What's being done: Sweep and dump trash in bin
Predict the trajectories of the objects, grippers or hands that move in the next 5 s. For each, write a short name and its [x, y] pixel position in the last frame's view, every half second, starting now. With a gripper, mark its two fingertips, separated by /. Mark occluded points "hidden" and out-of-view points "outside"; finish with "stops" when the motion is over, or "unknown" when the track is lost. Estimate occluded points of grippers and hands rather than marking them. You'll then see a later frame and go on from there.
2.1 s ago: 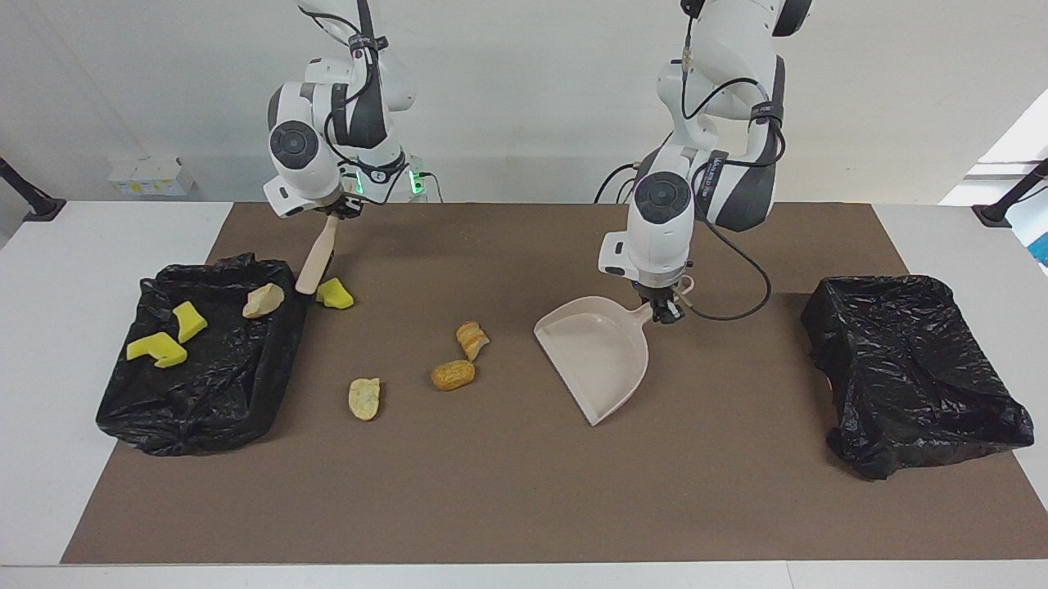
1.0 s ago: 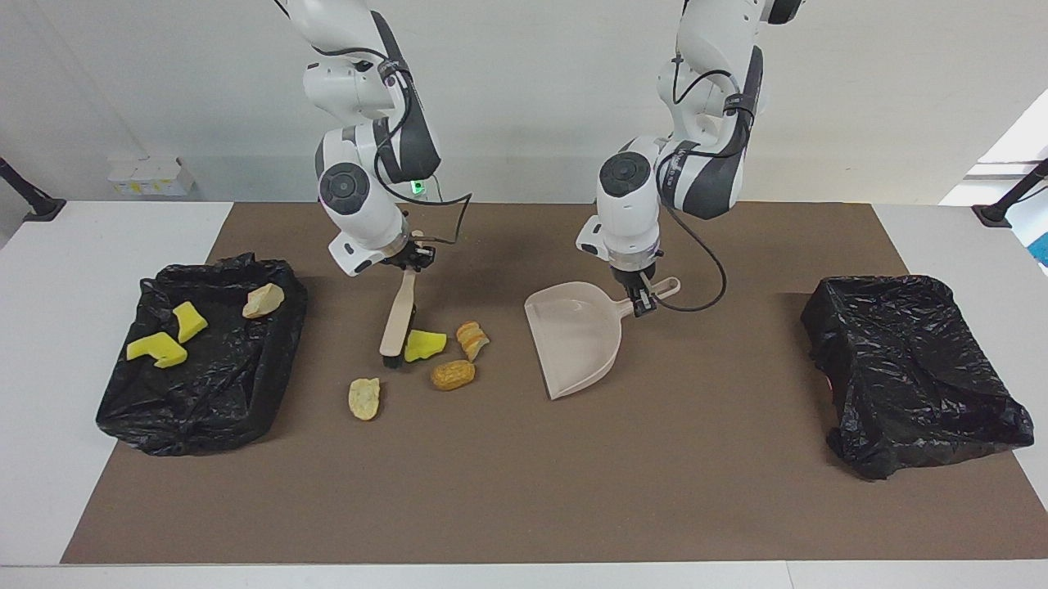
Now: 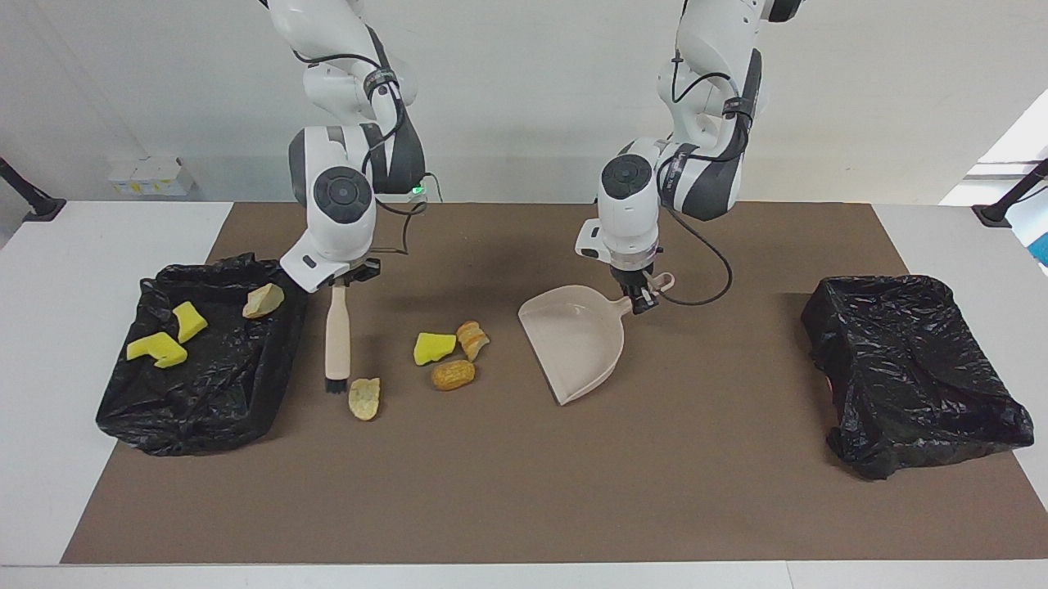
beige hand brush: [337, 335] [334, 361] [390, 368] [448, 350] [513, 327] [531, 314] [512, 306] [477, 292] [496, 288] [531, 285] [533, 279]
pale pink dustpan: [576, 337] [577, 337] [578, 337] [580, 331] [581, 322] [581, 320] [581, 315] [581, 308] stops
yellow and green sponge piece: [434, 347] [434, 347] [434, 347] [462, 326] [508, 304] [517, 298] [519, 298] [519, 298] [527, 298] [547, 299] [556, 297]
small croissant: [472, 339] [472, 339] [472, 339] [488, 328] [534, 306] [555, 299] [556, 296] [558, 287] [560, 285] [567, 286] [577, 286]
oval brown bread roll: [452, 375] [452, 375] [452, 375] [501, 360] [561, 342] [585, 339] [584, 337] [583, 329] stops
pale bread piece: [364, 398] [369, 397] [418, 393] [475, 375] [538, 351] [556, 346] [549, 347] [546, 339] [546, 337] [551, 337] [561, 338]
robot's left gripper: [630, 301]/[638, 312] [629, 301]/[637, 312] [630, 300]/[638, 311] [630, 295]/[638, 306] [628, 285]/[636, 296] stops
robot's right gripper: [330, 283]/[343, 284] [320, 311]/[333, 310] [369, 322]/[381, 320] [425, 307]/[437, 304] [498, 286]/[509, 283] [523, 275]/[534, 274] [501, 262]/[513, 260] [472, 244]/[484, 244] [486, 246]/[497, 246] [536, 246]/[546, 245] [539, 238]/[550, 237]

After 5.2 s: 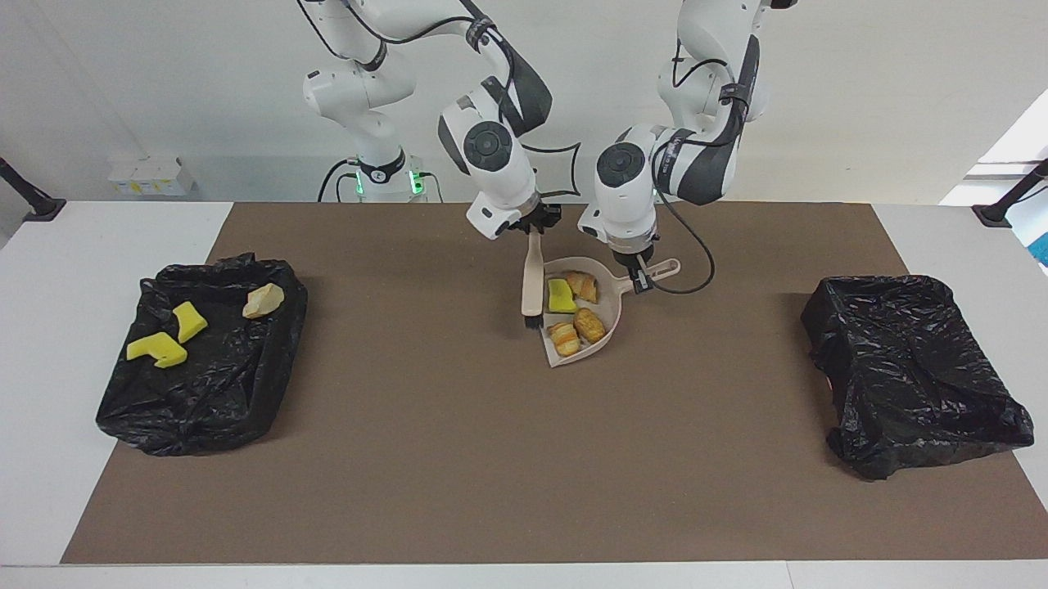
beige hand brush: [534, 276] [494, 261] [509, 256] [554, 249] [563, 247] stops
pale pink dustpan: [583, 304] [588, 306] [640, 307] [737, 299] [850, 289] [928, 298] [965, 310] [969, 304] [963, 287] [891, 301] [771, 344]
yellow and green sponge piece: [560, 296] [566, 296] [617, 296] [711, 289] [821, 280] [891, 290] [900, 315] [870, 331] [860, 334] [860, 334] hidden
small croissant: [581, 286] [588, 288] [640, 287] [733, 277] [840, 267] [912, 275] [918, 292] [870, 298] [845, 294] [845, 294] hidden
oval brown bread roll: [589, 324] [596, 327] [653, 330] [756, 321] [880, 307] [957, 317] [968, 334] [924, 349] [901, 357] stops
pale bread piece: [565, 339] [570, 340] [623, 343] [726, 335] [850, 325] [926, 336] [937, 357] [898, 378] [879, 388] stops
robot's left gripper: [635, 280]/[640, 292] [643, 283]/[648, 296] [701, 282]/[707, 295] [806, 268]/[815, 281] [914, 250]/[928, 262] [1015, 248]/[1032, 259] outside outside outside [953, 244]/[967, 258] [821, 279]/[838, 290]
robot's right gripper: [528, 231]/[540, 231] [487, 214]/[499, 213] [494, 212]/[506, 212] [546, 212]/[556, 212] [554, 214]/[565, 213] [543, 205]/[582, 206] [502, 203]/[546, 205] [443, 221]/[493, 219] [338, 234]/[393, 228] [262, 221]/[323, 220] [225, 209]/[283, 217]

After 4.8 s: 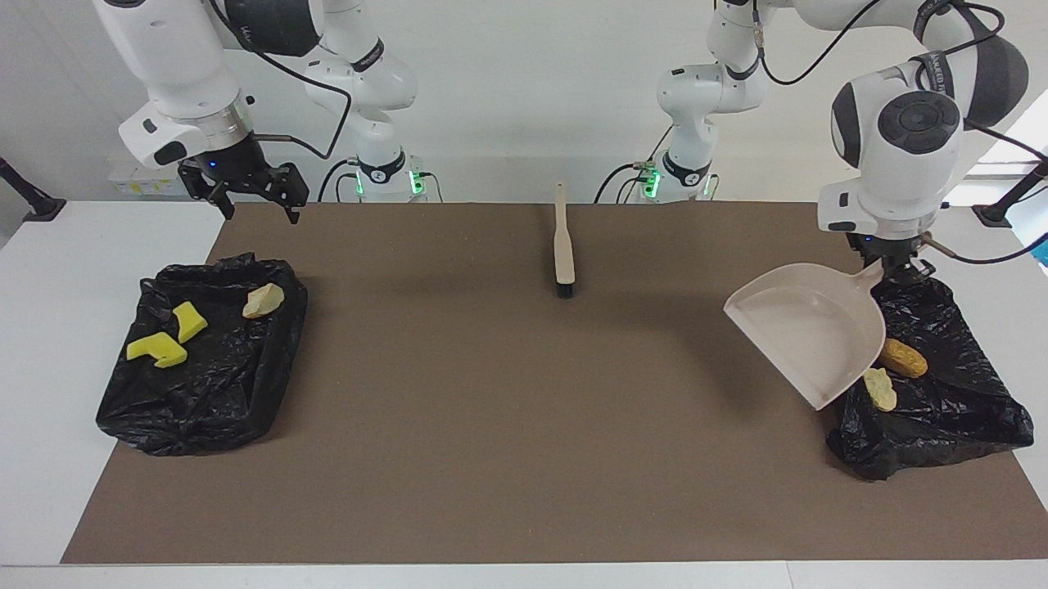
pale pink dustpan: [814, 326] [715, 367] [652, 396] [611, 397] [568, 400] stops
robot's left gripper: [875, 267]/[891, 280] [744, 300]/[761, 307] [644, 327]/[661, 329] [597, 331]/[614, 331] [560, 336]/[576, 337] [558, 336]/[574, 337] [556, 336]/[577, 337] [550, 334]/[585, 337] [610, 315]/[659, 312] [707, 272]/[760, 271] [780, 213]/[839, 209]

